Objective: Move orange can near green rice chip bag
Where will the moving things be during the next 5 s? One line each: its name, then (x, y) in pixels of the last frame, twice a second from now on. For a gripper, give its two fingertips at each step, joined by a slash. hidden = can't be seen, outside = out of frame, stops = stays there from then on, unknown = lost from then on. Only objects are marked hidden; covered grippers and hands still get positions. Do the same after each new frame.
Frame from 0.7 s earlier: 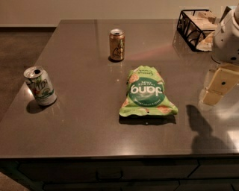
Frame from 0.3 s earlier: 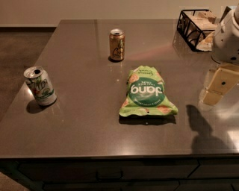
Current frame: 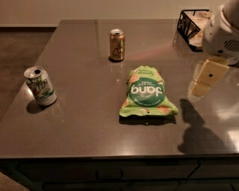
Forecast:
orange can: (117, 45) (117, 45) (117, 45) (117, 45) (117, 45) (117, 45) (117, 45) (118, 45) (120, 43) (124, 43) (130, 48)
robot gripper: (192, 99)/(198, 68) (169, 84)/(175, 56) (151, 70)/(157, 47) (135, 59)/(142, 41) (122, 51)/(130, 37) (116, 48)/(124, 35) (109, 45)/(119, 33) (112, 44)/(119, 35) (115, 44)/(121, 35) (120, 44)/(125, 35) (126, 49)/(132, 39)

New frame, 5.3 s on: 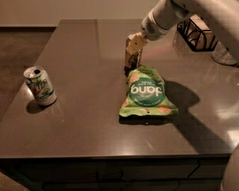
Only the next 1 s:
orange can: (133, 51) (137, 54) (140, 56)
robot gripper: (130, 53)/(135, 43) (133, 56)/(139, 45) (136, 59)/(142, 46)

